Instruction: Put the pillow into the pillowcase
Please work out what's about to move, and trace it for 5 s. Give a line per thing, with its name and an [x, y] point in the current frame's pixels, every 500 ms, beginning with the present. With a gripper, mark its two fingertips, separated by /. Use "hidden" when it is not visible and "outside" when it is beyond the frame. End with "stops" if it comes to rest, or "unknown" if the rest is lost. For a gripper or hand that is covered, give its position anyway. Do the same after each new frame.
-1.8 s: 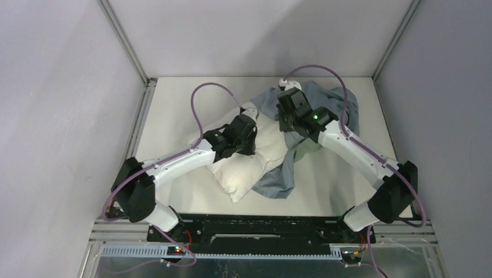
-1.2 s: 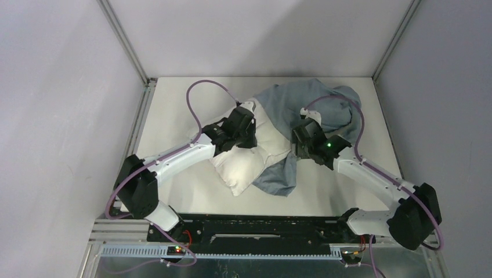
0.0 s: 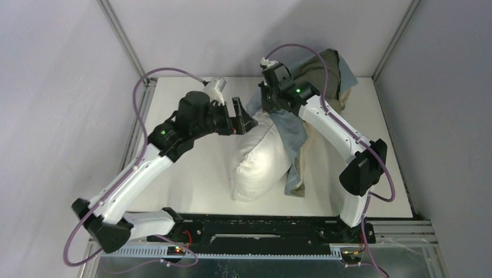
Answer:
white pillow: [273, 144] [273, 144] [273, 141] [273, 137] [272, 128] [273, 125] [274, 124] [271, 124] [267, 125] stops
blue and patchwork pillowcase: [308, 111] [308, 111] [309, 109] [310, 106] [298, 103] [294, 97] [292, 94] [287, 104] [287, 108] [291, 106] [293, 103]
robot's left gripper: [238, 123]/[257, 123] [252, 140]/[258, 142] [253, 138]/[253, 138] [249, 128]/[249, 128] [237, 117]/[237, 117] [231, 117]/[231, 117] [229, 117]/[229, 117] [228, 112]/[228, 112] [194, 113]/[210, 102] [220, 154]/[235, 145] [233, 148]/[237, 145]
robot's right gripper: [264, 107]/[264, 107] [259, 98]/[267, 96] [268, 119]/[288, 111] [263, 111]/[263, 111] [231, 130]/[248, 121] [262, 158]/[280, 142] [273, 146]/[274, 145] [218, 135]/[218, 135] [249, 102]/[249, 102] [270, 97]/[279, 98] [259, 133]/[283, 126]

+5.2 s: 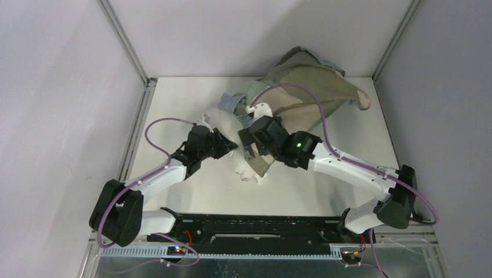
white pillow: [265, 127] [263, 128] [265, 127] [271, 123] [269, 124] [269, 124] [273, 123] [278, 126] [271, 157] [269, 155] [266, 153]
blue and patchwork pillowcase: [294, 103] [296, 100] [298, 100] [299, 106] [301, 110] [301, 110] [304, 101] [308, 91] [304, 123] [300, 123] [297, 123]
robot's left gripper: [234, 147]/[236, 146] [234, 147]/[236, 146] [235, 143]/[236, 142] [240, 136]/[240, 135] [240, 130]/[241, 129] [239, 133]/[239, 132] [238, 134]/[238, 133] [237, 141]/[248, 135] [220, 145]/[236, 142] [222, 173]/[239, 169] [219, 163]/[235, 157]
robot's right gripper: [249, 146]/[272, 135] [252, 141]/[271, 132] [257, 117]/[257, 117] [234, 121]/[245, 116] [288, 133]/[314, 129] [301, 154]/[319, 155] [307, 135]/[307, 135] [292, 80]/[292, 80] [265, 110]/[265, 110] [267, 107]/[285, 100] [272, 119]/[286, 110]

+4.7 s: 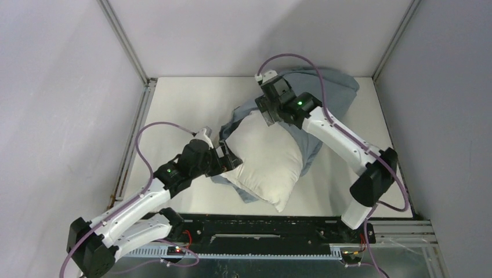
white pillow: [267, 154] [264, 153] [270, 143] [269, 134] [269, 132] [270, 134] [273, 136] [273, 135] [273, 128] [277, 128] [281, 128]
blue and patchwork pillowcase: [297, 123] [297, 123] [293, 117] [294, 116] [294, 115] [301, 125] [306, 128] [306, 127] [307, 121] [303, 120] [299, 120]
robot's left gripper: [224, 166]/[240, 161] [217, 175]/[233, 168] [239, 151]/[241, 150] [236, 132]/[236, 132] [234, 132]/[234, 132] [236, 130]/[236, 130] [237, 135]/[237, 135] [236, 135]/[236, 135] [238, 131]/[238, 131] [229, 151]/[239, 145] [218, 138]/[234, 133]
robot's right gripper: [271, 116]/[289, 107] [277, 110]/[285, 106] [251, 115]/[251, 115] [260, 134]/[270, 129] [271, 141]/[282, 136] [252, 132]/[252, 132] [277, 158]/[298, 152] [278, 182]/[299, 179] [257, 126]/[257, 126] [244, 115]/[244, 115] [239, 114]/[239, 114]

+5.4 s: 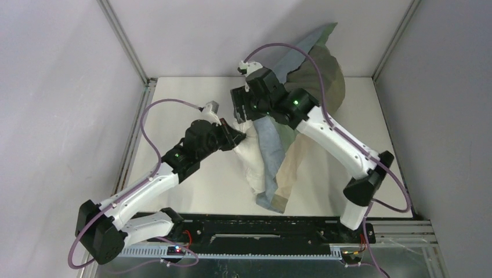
white pillow: [284, 128] [283, 126] [281, 123] [279, 120] [278, 119] [278, 119] [277, 119] [275, 130] [274, 129] [277, 126] [287, 117]
blue and patchwork pillowcase: [295, 119] [290, 121] [286, 122] [284, 117] [283, 116] [282, 115] [283, 113] [294, 117] [293, 119] [292, 120] [299, 114]
robot's left gripper: [245, 135]/[245, 135] [245, 135]/[245, 135] [238, 127]/[238, 127] [227, 123]/[227, 123] [227, 123]/[227, 123] [224, 125]/[224, 125] [219, 124]/[219, 124] [216, 125]/[225, 115] [184, 128]/[198, 116] [215, 163]/[230, 155] [240, 131]/[240, 131]
robot's right gripper: [235, 115]/[252, 109] [255, 139]/[270, 131] [219, 125]/[219, 125] [238, 151]/[260, 135] [247, 187]/[266, 171] [259, 192]/[274, 181] [223, 186]/[223, 186] [230, 101]/[230, 101] [242, 89]/[242, 89] [239, 93]/[239, 93] [205, 130]/[205, 130]

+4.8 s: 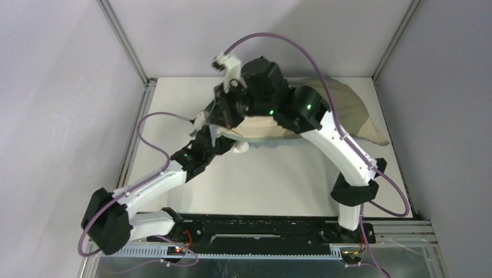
white pillow: [286, 116] [289, 118] [291, 119] [291, 119] [295, 124] [299, 132] [279, 150] [271, 158] [271, 158] [274, 153] [278, 147]
blue and patchwork pillowcase: [300, 113] [298, 118] [297, 120] [297, 120] [304, 123] [317, 131] [296, 145] [287, 152] [287, 152] [290, 149] [295, 146]
robot's left gripper: [234, 138]/[234, 138] [239, 132]/[239, 132] [239, 131]/[239, 131] [238, 133]/[238, 133] [238, 132]/[238, 132] [247, 147]/[259, 147] [223, 142]/[239, 138] [200, 144]/[216, 136] [193, 160]/[206, 145] [197, 147]/[197, 147] [187, 138]/[190, 135]
robot's right gripper: [208, 120]/[208, 120] [225, 125]/[239, 117] [303, 139]/[326, 143] [305, 134]/[320, 143] [306, 123]/[306, 123] [304, 87]/[304, 87] [258, 113]/[266, 111] [239, 114]/[259, 102] [219, 164]/[229, 143] [225, 152]/[226, 150] [247, 127]/[247, 127]

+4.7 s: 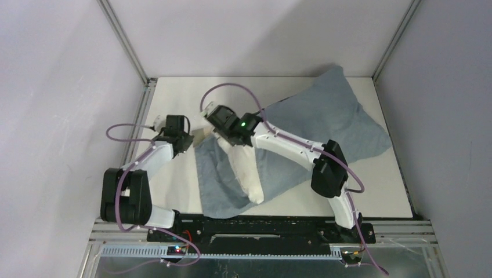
white pillow: [277, 147] [280, 146] [285, 146] [291, 148] [292, 150] [298, 152] [298, 152] [295, 149] [292, 146] [291, 143] [289, 141]
blue and patchwork pillowcase: [293, 146] [298, 146] [302, 147] [306, 149] [307, 149] [310, 151] [310, 151] [305, 146] [299, 139] [297, 137] [294, 134]
robot's left gripper: [189, 142]/[189, 142] [193, 141]/[202, 130] [206, 152]/[219, 140] [223, 155]/[231, 141] [218, 141]/[230, 132] [233, 126]/[246, 136] [246, 138]/[246, 138] [201, 118]/[201, 118] [199, 119]/[199, 119] [196, 110]/[196, 110] [188, 111]/[188, 111]
robot's right gripper: [236, 134]/[237, 134] [245, 128]/[245, 128] [253, 122]/[253, 122] [263, 120]/[263, 120] [264, 121]/[264, 121] [272, 123]/[272, 123] [274, 124]/[274, 124] [263, 133]/[263, 133] [247, 133]/[260, 124] [237, 150]/[252, 133] [253, 141]/[254, 140]

